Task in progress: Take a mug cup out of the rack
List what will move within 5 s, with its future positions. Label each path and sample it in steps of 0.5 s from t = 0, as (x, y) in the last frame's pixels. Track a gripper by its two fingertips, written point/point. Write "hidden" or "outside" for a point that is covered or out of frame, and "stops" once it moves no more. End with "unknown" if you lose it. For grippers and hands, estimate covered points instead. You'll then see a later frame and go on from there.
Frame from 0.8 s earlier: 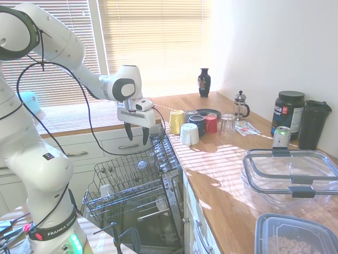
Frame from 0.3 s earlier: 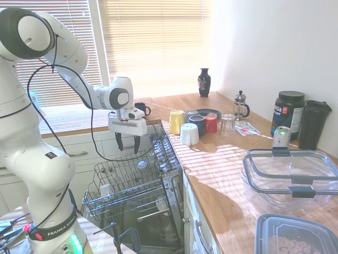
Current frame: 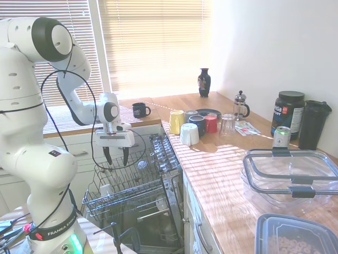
small white mug: (107, 192) (107, 192) (108, 191) (108, 191) (109, 191) (107, 190) (108, 188) (110, 178) (122, 160) (136, 141) (152, 137)
gripper: (128, 162)/(114, 161) (117, 181)/(101, 182) (115, 188)/(100, 190) (119, 192)/(104, 196) (120, 192)/(105, 196) (117, 193)/(107, 195) (108, 196)/(107, 196) (109, 182)/(109, 182) (122, 164)/(122, 164) (136, 145)/(136, 145) (152, 136)/(152, 136)

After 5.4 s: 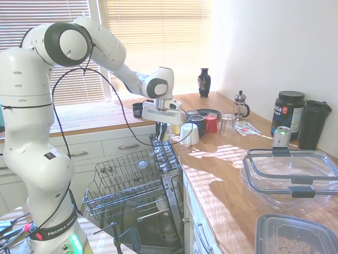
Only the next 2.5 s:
small white mug: (164, 134) (171, 134) (175, 134) (178, 132) stops
gripper: (160, 138)/(160, 138) (169, 137)/(168, 137) (172, 138)/(172, 138) (176, 136)/(175, 136) (176, 135)/(176, 135) (177, 133)/(174, 133)

